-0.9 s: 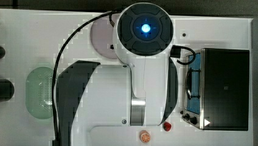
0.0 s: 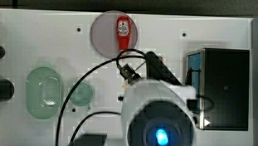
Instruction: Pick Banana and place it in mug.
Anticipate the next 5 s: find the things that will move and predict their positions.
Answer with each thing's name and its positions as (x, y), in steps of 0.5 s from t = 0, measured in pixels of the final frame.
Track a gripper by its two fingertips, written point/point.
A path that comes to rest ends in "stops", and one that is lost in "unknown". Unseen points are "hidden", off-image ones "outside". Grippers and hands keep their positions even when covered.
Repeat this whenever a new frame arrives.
peeled yellow toy banana: (131, 82) (131, 82) (131, 82) (131, 82) (131, 82) (133, 82) (136, 81) (143, 81) (138, 82) (88, 92) (62, 97)
gripper: (151, 95)/(132, 73) (146, 94)/(129, 84) (149, 90)/(132, 86) (145, 93)/(129, 91) (141, 88)/(127, 86) (140, 87)/(133, 86) (144, 88)/(135, 87) (154, 90)/(142, 88) (146, 91)/(134, 88) (88, 102)/(77, 99) (65, 95)/(56, 93)

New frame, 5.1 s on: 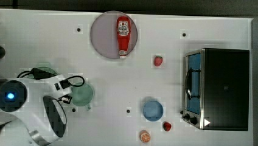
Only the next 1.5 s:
peeled yellow toy banana: (61, 98) hidden hidden (81, 96)
gripper: (66, 95)/(57, 92) (79, 96)/(70, 91) (85, 104)/(69, 95) (88, 95)/(70, 84)

